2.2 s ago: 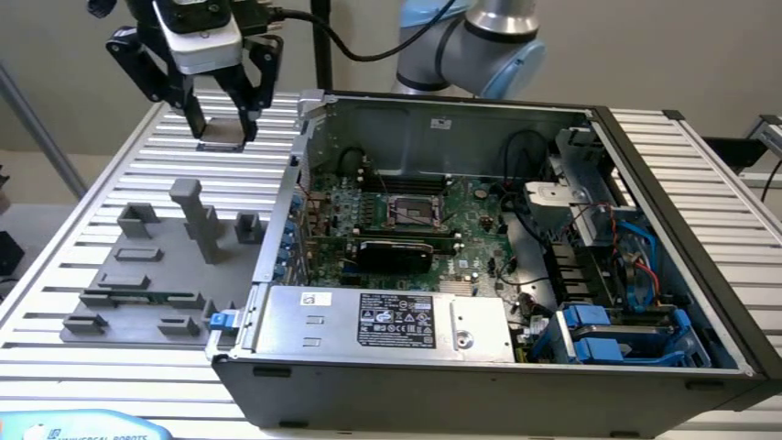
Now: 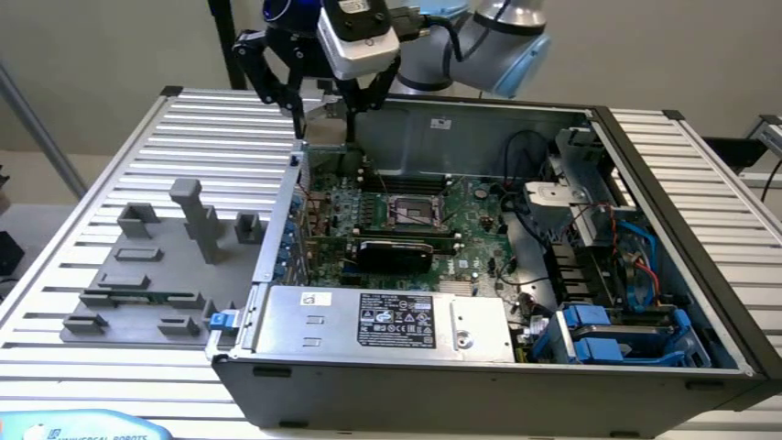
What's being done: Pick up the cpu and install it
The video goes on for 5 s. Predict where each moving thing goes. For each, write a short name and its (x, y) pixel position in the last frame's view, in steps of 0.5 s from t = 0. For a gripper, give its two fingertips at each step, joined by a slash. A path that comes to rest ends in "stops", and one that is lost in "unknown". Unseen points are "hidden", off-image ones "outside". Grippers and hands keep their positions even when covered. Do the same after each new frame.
square silver CPU: (325, 133) (347, 133) (368, 133) (381, 131) (393, 129) (406, 127) (419, 125) (424, 126) stops
gripper: (350, 139)/(307, 137) (372, 139)/(329, 137) (391, 139)/(350, 137) (406, 137)/(367, 135) (417, 135)/(379, 133) (426, 132)/(390, 130) (436, 130)/(401, 128) (442, 132)/(407, 130) stops

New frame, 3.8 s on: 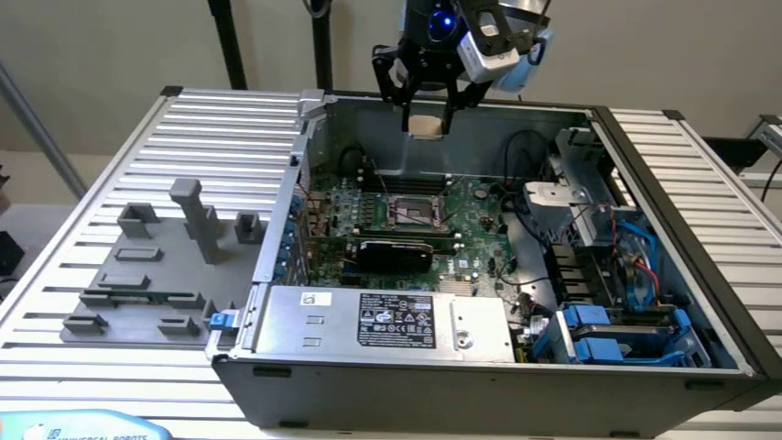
square silver CPU: (425, 127) (425, 127) (425, 127) (425, 127) (425, 129) (426, 132) (426, 134) (426, 136) (427, 139) (427, 143) (427, 146)
gripper: (442, 132)/(407, 130) (442, 132)/(407, 130) (442, 132)/(407, 130) (442, 133)/(408, 130) (443, 134)/(409, 130) (444, 137)/(410, 131) (444, 140)/(411, 133) (444, 144)/(412, 135) (444, 149)/(413, 138) (444, 153)/(414, 140) (444, 157)/(416, 143)

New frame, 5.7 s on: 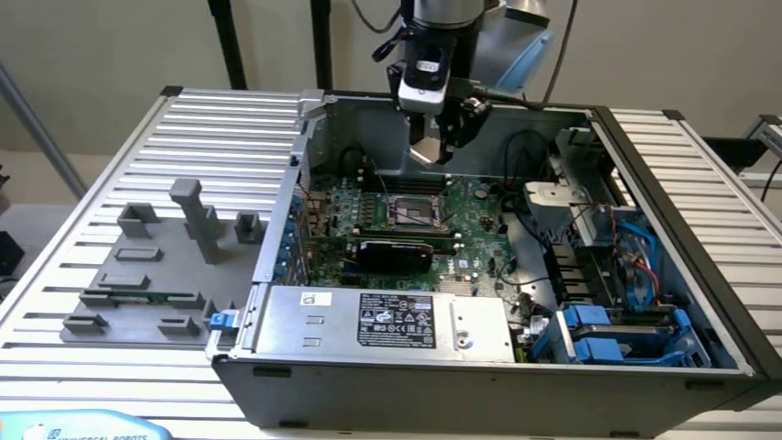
square silver CPU: (428, 152) (428, 155) (428, 158) (428, 161) (428, 164) (428, 167) (428, 171) (428, 173) (427, 176) stops
gripper: (443, 162)/(418, 146) (442, 166)/(419, 149) (441, 170)/(420, 152) (440, 174)/(422, 155) (439, 177)/(423, 158) (437, 181)/(424, 160) (435, 184)/(425, 163) (433, 187)/(426, 166) (432, 190)/(426, 169) (429, 192)/(425, 170) (425, 192)/(421, 170)

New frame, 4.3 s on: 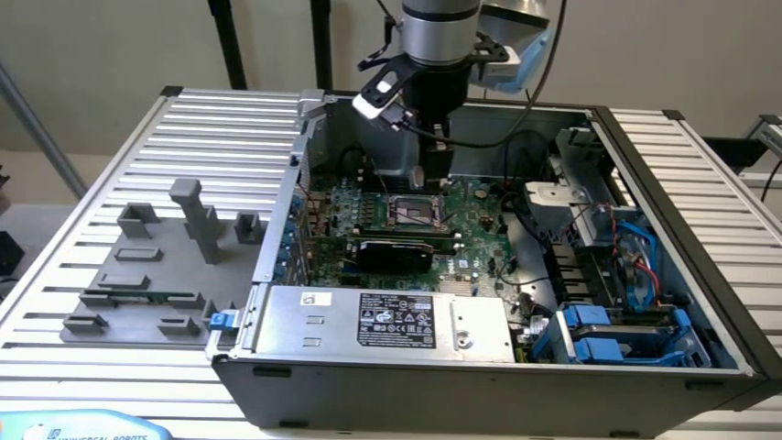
square silver CPU: (426, 177) (424, 179) (422, 181) (421, 183) (419, 186) (418, 188) (418, 192) (417, 195) (417, 199) stops
gripper: (431, 191)/(426, 170) (427, 192)/(423, 170) (423, 192)/(419, 171) (420, 201)/(417, 180) (418, 201)/(416, 180) (417, 203)/(414, 182) (417, 207)/(415, 186) (417, 211)/(415, 190) (416, 215)/(415, 194) stops

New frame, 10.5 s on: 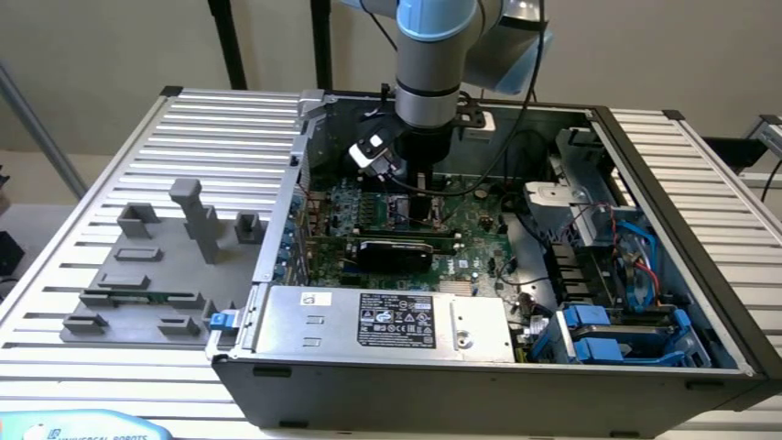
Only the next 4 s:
gripper: (414, 225)/(413, 203) (414, 226)/(413, 202) (414, 225)/(413, 200) (415, 221)/(414, 197) (415, 215)/(414, 197) (415, 210)/(414, 202) stops

